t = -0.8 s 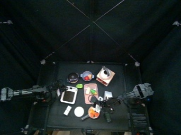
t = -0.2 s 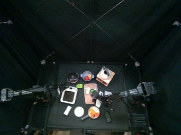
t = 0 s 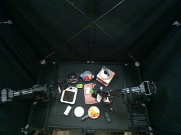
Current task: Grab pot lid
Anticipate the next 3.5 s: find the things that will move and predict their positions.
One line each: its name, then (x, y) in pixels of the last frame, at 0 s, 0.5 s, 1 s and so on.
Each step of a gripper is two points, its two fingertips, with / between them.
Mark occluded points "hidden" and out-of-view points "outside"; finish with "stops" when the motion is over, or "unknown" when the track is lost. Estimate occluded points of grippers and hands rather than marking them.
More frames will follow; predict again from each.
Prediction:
robot's left gripper: (69, 83)/(70, 88) (70, 77)/(72, 82) (72, 74)/(75, 79) (74, 74)/(77, 79) (72, 74)/(75, 79) stops
robot's right gripper: (91, 100)/(92, 97) (92, 91)/(93, 88) (95, 93)/(95, 90) (99, 94)/(98, 91) stops

